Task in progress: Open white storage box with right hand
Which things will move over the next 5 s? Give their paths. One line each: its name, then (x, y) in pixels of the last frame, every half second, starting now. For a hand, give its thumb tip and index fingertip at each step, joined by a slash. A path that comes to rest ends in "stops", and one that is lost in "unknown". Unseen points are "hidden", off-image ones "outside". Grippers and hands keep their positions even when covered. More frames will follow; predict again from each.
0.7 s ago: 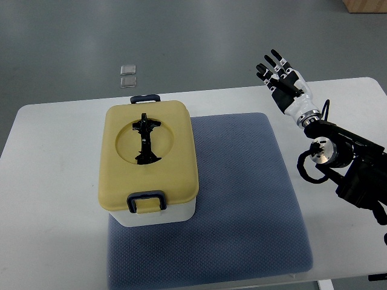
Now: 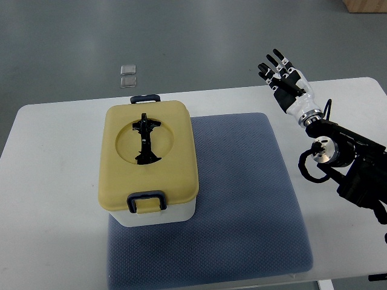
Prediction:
yellow box lid with black handle: (148, 153) (148, 153) (148, 153) (148, 153) (148, 153) (148, 153) (148, 153) (148, 153) (146, 138) (142, 112) (223, 90)
white and black robot hand: (273, 80)/(260, 66) (274, 79)/(262, 65) (252, 70)/(241, 45) (213, 56)/(205, 12) (187, 90)/(156, 58) (165, 138)/(105, 125) (162, 140)/(123, 137) (157, 143)/(135, 146) (154, 125)/(135, 128) (149, 89)/(129, 94) (236, 67)/(221, 71)

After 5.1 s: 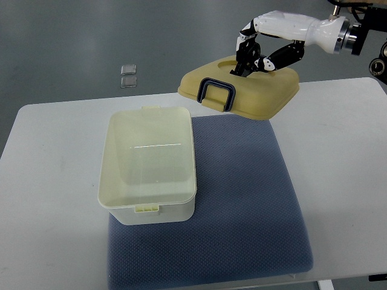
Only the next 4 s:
yellow box lid with black handle: (241, 86) (247, 125) (249, 138) (249, 148) (248, 155) (249, 159) stops
white and black robot hand: (256, 64)/(241, 68) (265, 108)/(250, 110) (265, 124)/(250, 126) (263, 137)/(248, 139) (258, 148)/(239, 133) (260, 146)/(235, 109) (273, 123)/(252, 95) (285, 100)/(269, 81) (293, 86)/(279, 72)

